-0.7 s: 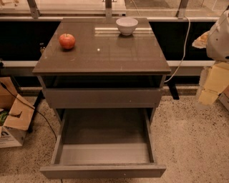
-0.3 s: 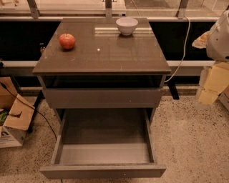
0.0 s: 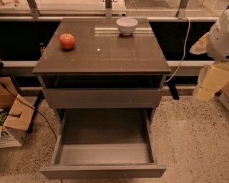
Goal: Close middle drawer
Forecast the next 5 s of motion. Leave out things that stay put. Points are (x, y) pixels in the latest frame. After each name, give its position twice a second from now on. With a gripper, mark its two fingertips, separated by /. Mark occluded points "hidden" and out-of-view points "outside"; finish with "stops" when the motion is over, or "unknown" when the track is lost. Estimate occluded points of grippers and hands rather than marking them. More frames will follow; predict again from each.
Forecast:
robot gripper with yellow fingers: (190, 51)/(195, 103) (179, 84)/(182, 105) (167, 109)/(169, 116) (157, 124)/(158, 131) (151, 134)/(153, 140) (148, 144)/(149, 149) (142, 158)/(144, 164) (136, 170)/(137, 174) (132, 177)/(134, 180) (130, 181)/(131, 182) (128, 179)/(130, 182)

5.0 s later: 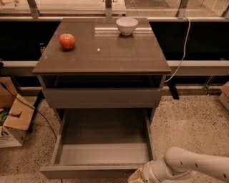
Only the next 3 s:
grey middle drawer: (104, 144) (104, 139) (104, 134) (104, 130) (104, 128) (104, 122) (104, 116)
robot gripper with yellow fingers: (128, 179)/(130, 182) (128, 178)/(129, 182) (125, 171)/(126, 176) (122, 164)/(123, 168) (121, 158)/(122, 162) (121, 145)/(120, 152) (120, 132)/(117, 141)

